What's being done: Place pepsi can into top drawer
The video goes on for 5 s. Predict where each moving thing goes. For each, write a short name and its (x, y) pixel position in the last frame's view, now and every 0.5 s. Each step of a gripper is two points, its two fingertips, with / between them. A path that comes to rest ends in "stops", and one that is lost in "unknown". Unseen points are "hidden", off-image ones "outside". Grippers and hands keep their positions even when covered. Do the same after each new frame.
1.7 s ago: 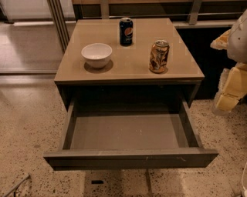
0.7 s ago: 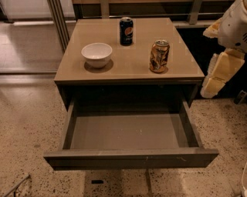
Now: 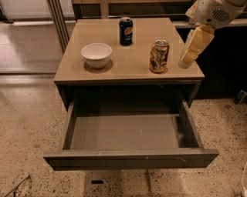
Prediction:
robot gripper with yellow fingers: (183, 66)/(187, 14) (166, 49)/(176, 3) (155, 41)/(169, 0) (148, 36)/(163, 0) (141, 32)/(157, 0) (133, 31)/(150, 1) (127, 32)/(144, 4) (124, 33)/(141, 8) (120, 34)/(137, 10) (117, 34)/(134, 12) (115, 36)/(132, 13)

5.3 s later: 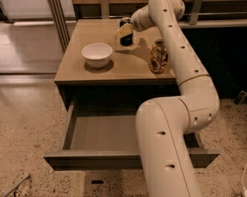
blue Pepsi can: (126, 32) (126, 32) (126, 32) (126, 32) (126, 32) (125, 32) (124, 32) (125, 31) (126, 29) (127, 20) (128, 15)
robot gripper with yellow fingers: (115, 37)/(132, 14) (115, 37)/(131, 15) (114, 37)/(130, 15) (113, 38)/(129, 17) (113, 38)/(127, 18) (116, 35)/(125, 22) (117, 34)/(124, 23) (118, 33)/(124, 23) (119, 32)/(126, 21) (119, 24)/(126, 12) (120, 18)/(127, 7)

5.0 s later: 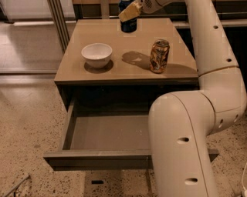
blue Pepsi can: (128, 15) (125, 21) (122, 30) (124, 26) (134, 14) (135, 16) (136, 17) (135, 37) (134, 65) (134, 81) (136, 94)
robot gripper with yellow fingers: (120, 18)/(127, 7) (118, 25)/(124, 12) (115, 32)/(121, 20) (117, 29)/(123, 16) (126, 18)/(131, 5) (126, 21)/(131, 7) (127, 24)/(132, 9) (128, 46)/(132, 29) (129, 74)/(132, 56) (130, 89)/(132, 71) (132, 103)/(133, 85)

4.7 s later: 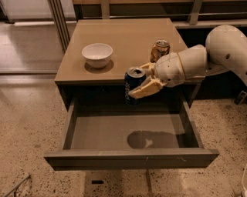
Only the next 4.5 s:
blue Pepsi can: (134, 86) (137, 99) (139, 111) (141, 120) (140, 121) (140, 123) stops
robot gripper with yellow fingers: (130, 94)/(132, 77) (133, 107)/(134, 89) (136, 119)/(137, 101) (138, 128)/(138, 109) (138, 129)/(138, 111) (137, 130)/(137, 112) stops

